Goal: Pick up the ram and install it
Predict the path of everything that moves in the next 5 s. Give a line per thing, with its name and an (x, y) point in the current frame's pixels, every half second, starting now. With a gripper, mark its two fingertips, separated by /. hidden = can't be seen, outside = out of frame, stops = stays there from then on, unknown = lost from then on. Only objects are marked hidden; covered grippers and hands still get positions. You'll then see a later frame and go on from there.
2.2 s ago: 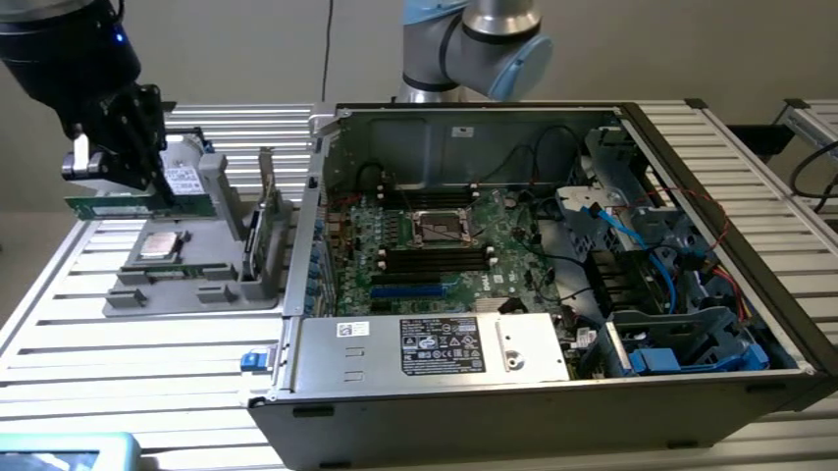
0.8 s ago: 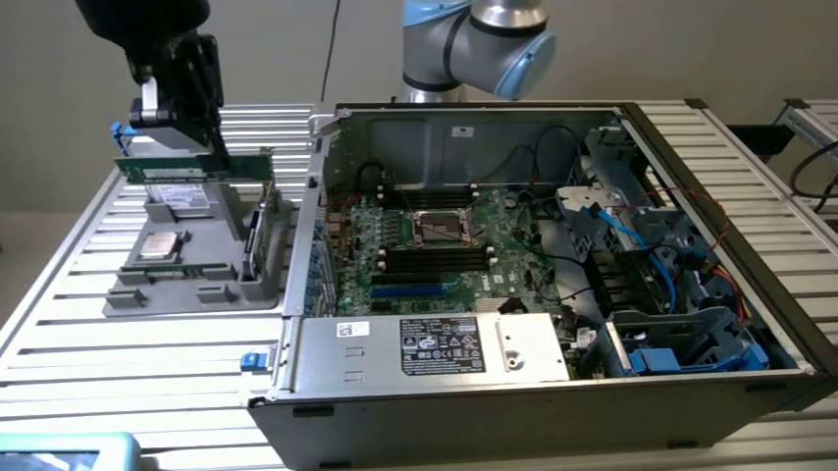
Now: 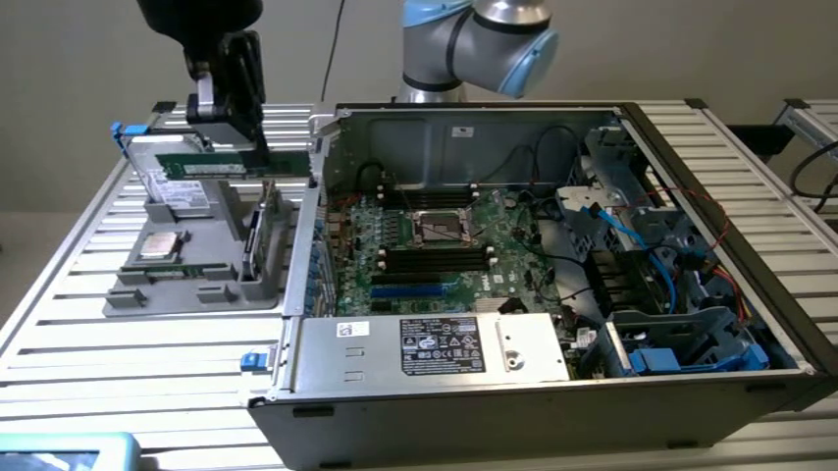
green RAM stick: (234, 165) (258, 164) (281, 163) (305, 162) (328, 161) (350, 159) (371, 156) (392, 153) (412, 150) (425, 142) (434, 137)
gripper: (258, 162)/(258, 164) (282, 160)/(282, 163) (305, 159)/(305, 162) (329, 159)/(329, 161) (353, 158)/(353, 161) (377, 158)/(377, 160) (401, 157)/(401, 160) (426, 157)/(426, 159) (438, 148)/(438, 150) (444, 137)/(445, 139) (457, 132)/(458, 134)

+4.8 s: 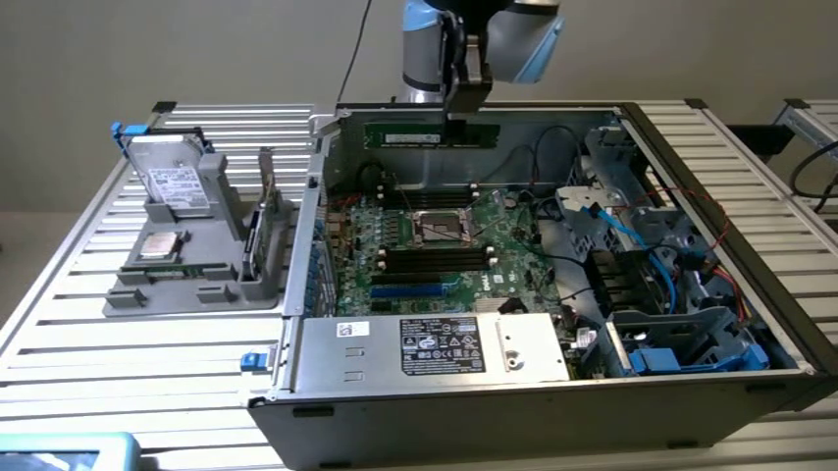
green RAM stick: (432, 136) (438, 138) (440, 139) (440, 140) (439, 140) (439, 144) (439, 152) (439, 158) (438, 165) (437, 171) (437, 177)
gripper: (452, 133)/(452, 135) (459, 135)/(460, 137) (460, 137)/(461, 139) (459, 137)/(460, 139) (459, 136)/(459, 138) (458, 141)/(458, 143) (457, 148)/(457, 150) (456, 155)/(457, 157) (456, 162)/(456, 164) (455, 168)/(455, 170) (455, 174)/(455, 176)

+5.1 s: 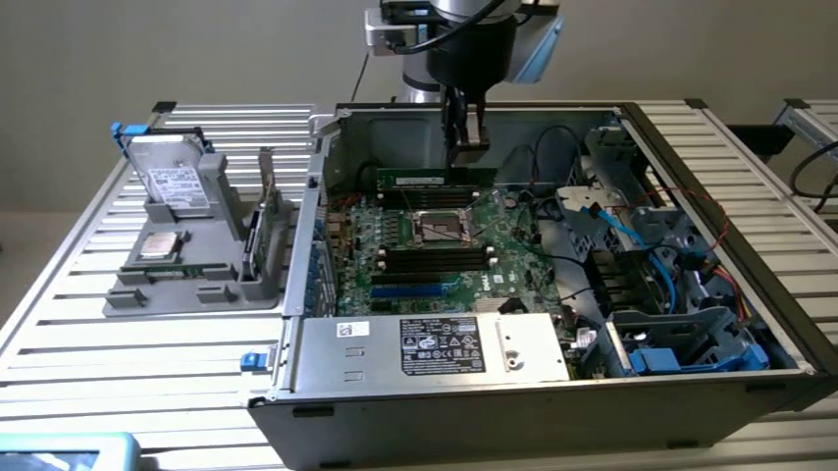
green RAM stick: (437, 178) (437, 184) (437, 189) (436, 195) (437, 201) (438, 207) (440, 212) (441, 218) (441, 223) (441, 228) (441, 233)
gripper: (455, 175)/(455, 177) (454, 181)/(455, 183) (454, 187)/(454, 189) (453, 193)/(454, 195) (454, 199)/(454, 201) (455, 205)/(455, 206) (457, 210)/(458, 212) (458, 216)/(459, 218) (458, 221)/(459, 223) (458, 226)/(459, 228) (457, 231)/(458, 233)

